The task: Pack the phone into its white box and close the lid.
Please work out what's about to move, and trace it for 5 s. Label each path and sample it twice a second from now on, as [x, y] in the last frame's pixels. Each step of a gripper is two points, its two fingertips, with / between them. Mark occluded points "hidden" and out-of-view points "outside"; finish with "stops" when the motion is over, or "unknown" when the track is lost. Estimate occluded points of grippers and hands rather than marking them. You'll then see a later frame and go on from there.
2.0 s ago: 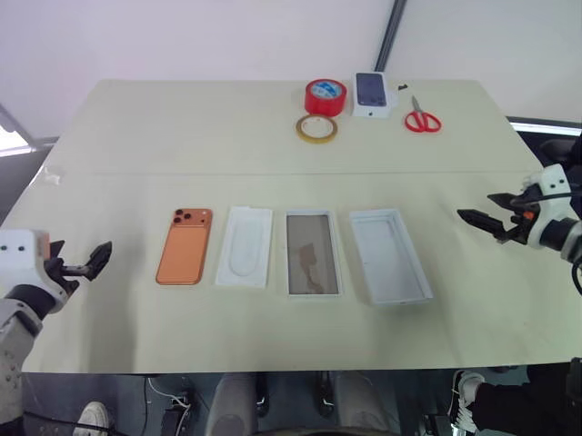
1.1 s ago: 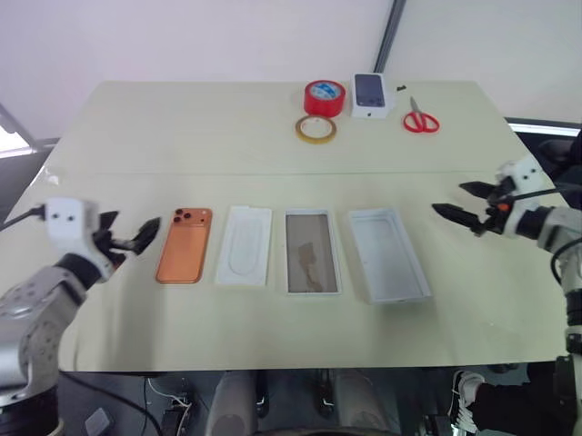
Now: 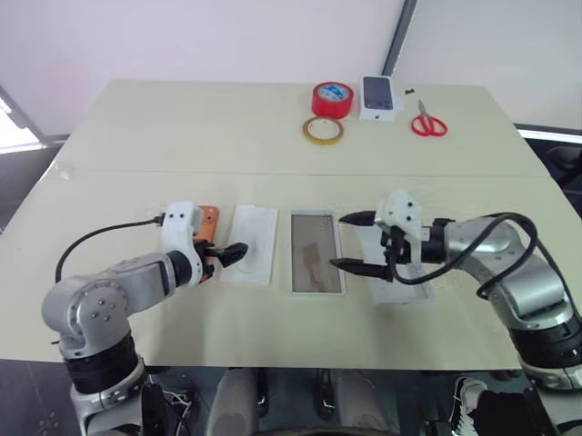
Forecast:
white insert tray: [249, 244] [257, 243] [257, 233] [246, 207] [246, 199] [274, 215] [282, 229] [283, 230] [277, 229] stops
white box base with brown interior: [313, 253] [313, 253] [313, 253] [312, 245] [286, 230] [282, 231] [282, 231] [282, 231] [277, 231] stops
left gripper: [247, 246]/[236, 252] [256, 251]/[252, 254] [242, 240]/[240, 245] [230, 216]/[227, 222] [231, 209]/[227, 214] [258, 221]/[256, 226] [270, 232]/[266, 236] [268, 203]/[256, 219] [227, 248]/[196, 230] [231, 279]/[205, 253] [234, 279]/[207, 253]
right gripper: [329, 261]/[338, 220] [315, 295]/[316, 249] [310, 313]/[311, 268] [301, 287]/[305, 279] [275, 272]/[278, 263] [324, 257]/[330, 227] [323, 247]/[332, 219] [310, 220]/[314, 208] [279, 223]/[280, 218] [270, 217]/[271, 212] [272, 219]/[273, 213]

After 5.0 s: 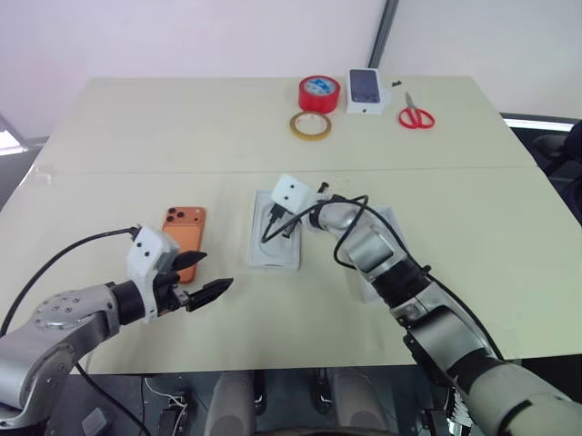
orange phone: [185, 245] [185, 245] [185, 245] [185, 245] [185, 245] [194, 241] [206, 239] [211, 240] [213, 237] [218, 230] [268, 204]
left gripper: [234, 279]/[207, 253] [235, 277]/[207, 253] [195, 257]/[177, 254] [165, 245]/[153, 259] [184, 244]/[166, 262] [205, 246]/[189, 260] [220, 249]/[209, 259] [223, 236]/[212, 251] [215, 239]/[210, 245] [216, 230]/[212, 236] [267, 203]/[262, 210]
right gripper: [272, 219]/[273, 213] [269, 219]/[270, 213] [244, 230]/[244, 225] [216, 244]/[216, 240] [204, 263]/[204, 257] [211, 261]/[211, 256] [220, 260]/[220, 254] [225, 259]/[225, 253] [223, 258]/[223, 253] [246, 241]/[246, 236] [304, 212]/[305, 209]

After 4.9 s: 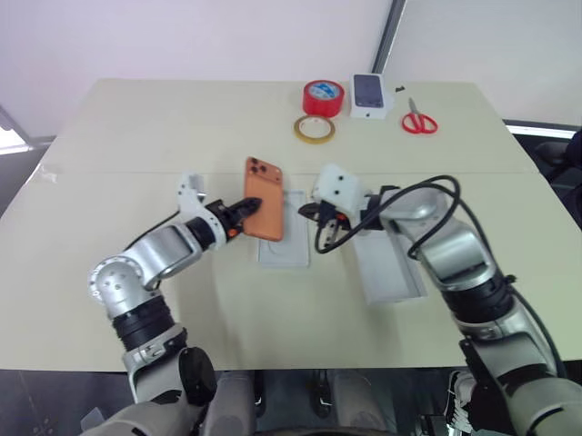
orange phone: [263, 200] [286, 220] [283, 222] [285, 226] [283, 227] [283, 227] [293, 227] [327, 237] [346, 243] [359, 250] [359, 250]
white box base with brown interior: [282, 229] [282, 229] [282, 229] [282, 229] [282, 229] [283, 229] [293, 229] [327, 238] [346, 245] [359, 252] [359, 252]
white box lid with orange phone picture: [390, 256] [390, 256] [390, 256] [390, 256] [390, 256] [390, 256] [393, 257] [405, 261] [419, 265] [429, 266] [428, 266]
left gripper: [262, 200]/[257, 206] [286, 218]/[281, 224] [293, 213]/[280, 228] [276, 212]/[260, 230] [223, 216]/[214, 233] [232, 222]/[229, 226] [269, 229]/[267, 232] [303, 237]/[300, 240] [320, 246]/[317, 248] [331, 248]/[328, 250] [311, 248]/[309, 250]
right gripper: [298, 212]/[300, 209] [325, 212]/[326, 209] [325, 210]/[326, 207] [323, 209]/[325, 207] [320, 213]/[321, 210] [319, 220]/[320, 216] [315, 234]/[316, 231] [349, 246]/[350, 242] [371, 249]/[372, 244] [386, 238]/[388, 233] [390, 252]/[403, 217]

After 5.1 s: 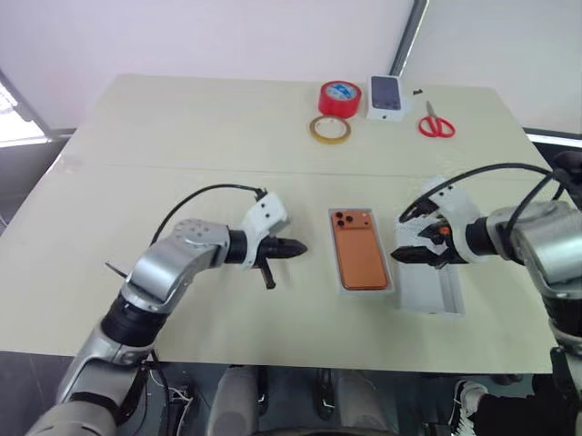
white box lid with orange phone picture: [428, 266] [429, 261] [400, 220] [341, 190] [304, 236] [325, 234] [335, 236] [341, 238] [347, 241] [352, 243] [354, 244]
left gripper: [307, 248]/[305, 250] [312, 257]/[309, 259] [296, 245]/[294, 247] [272, 231]/[269, 233] [276, 244]/[273, 246] [316, 250]/[314, 252] [300, 228]/[297, 230] [308, 234]/[305, 236] [316, 240]/[314, 241] [322, 244]/[319, 246] [325, 244]/[322, 246]
right gripper: [391, 254]/[406, 213] [395, 259]/[406, 231] [376, 226]/[380, 223] [327, 183]/[337, 187] [291, 217]/[306, 227] [343, 199]/[351, 203] [372, 206]/[375, 203] [373, 214]/[375, 211] [373, 222]/[375, 218] [375, 231]/[376, 226] [378, 237]/[379, 232]

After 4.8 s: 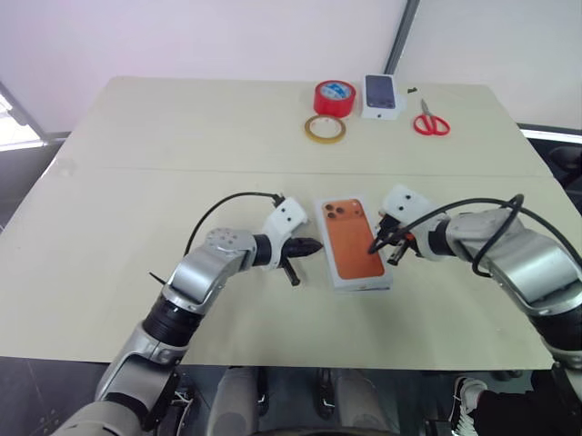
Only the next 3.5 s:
left gripper: [324, 245]/[321, 247] [326, 243]/[324, 244] [328, 246]/[326, 248] [329, 247]/[326, 249] [328, 246]/[326, 248] [326, 237]/[324, 239] [324, 225]/[321, 227] [294, 196]/[291, 198]
right gripper: [376, 234]/[376, 230] [382, 240]/[383, 235] [383, 239]/[384, 235] [382, 238]/[383, 234] [380, 237]/[381, 233] [382, 235]/[383, 231] [378, 234]/[380, 231] [385, 211]/[387, 208]

